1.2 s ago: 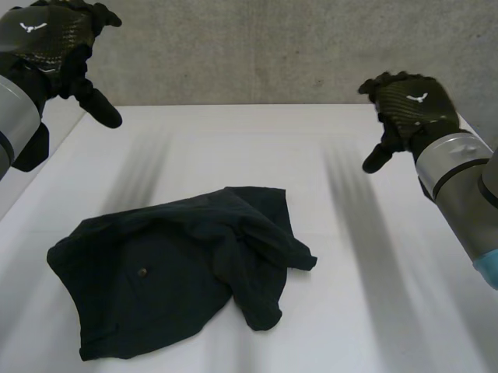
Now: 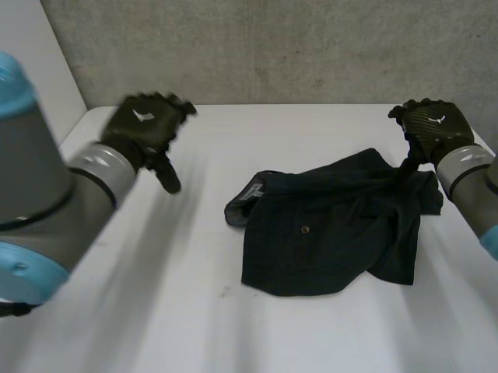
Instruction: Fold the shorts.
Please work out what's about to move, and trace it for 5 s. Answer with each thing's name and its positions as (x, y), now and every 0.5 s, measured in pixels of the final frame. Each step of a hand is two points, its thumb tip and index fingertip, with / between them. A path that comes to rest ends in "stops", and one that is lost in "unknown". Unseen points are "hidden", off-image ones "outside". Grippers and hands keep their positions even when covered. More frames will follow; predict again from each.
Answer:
dark green shorts: (332, 224) (307, 211) (282, 199) (257, 186) (249, 204) (256, 208) (274, 204) (291, 199) (299, 195) (288, 192) (267, 198)
left robot hand: (175, 189)/(194, 111) (230, 196)/(251, 126) (284, 204)/(307, 141) (338, 211)/(364, 155) (227, 232)/(250, 154) (187, 239)/(205, 156) (194, 236)/(205, 158) (200, 233)/(206, 161) (215, 235)/(226, 189) (217, 204)/(230, 165) (196, 197)/(208, 152)
right robot hand: (399, 177)/(390, 115) (399, 194)/(388, 128) (399, 211)/(387, 140) (399, 228)/(385, 153) (354, 254)/(339, 190) (335, 269)/(320, 209) (334, 278)/(319, 217) (332, 286)/(318, 225) (338, 279)/(324, 237) (359, 242)/(340, 204) (367, 224)/(340, 180)

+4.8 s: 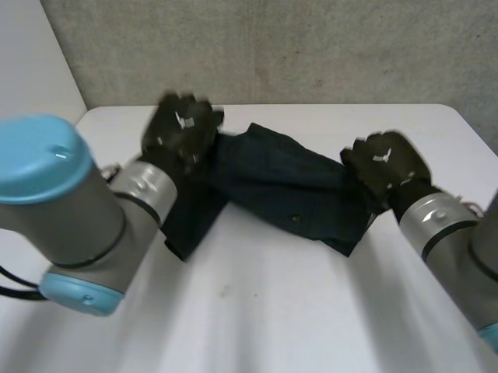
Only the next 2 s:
dark green shorts: (270, 190) (263, 211) (254, 202) (257, 207) (263, 217)
left robot hand: (205, 163)/(220, 119) (182, 249)/(191, 201) (150, 213)/(169, 162) (156, 195)/(176, 144) (172, 181)/(189, 131)
right robot hand: (373, 210)/(344, 161) (358, 246)/(333, 209) (362, 231)/(336, 186) (337, 276)/(313, 219) (304, 336)/(285, 264)

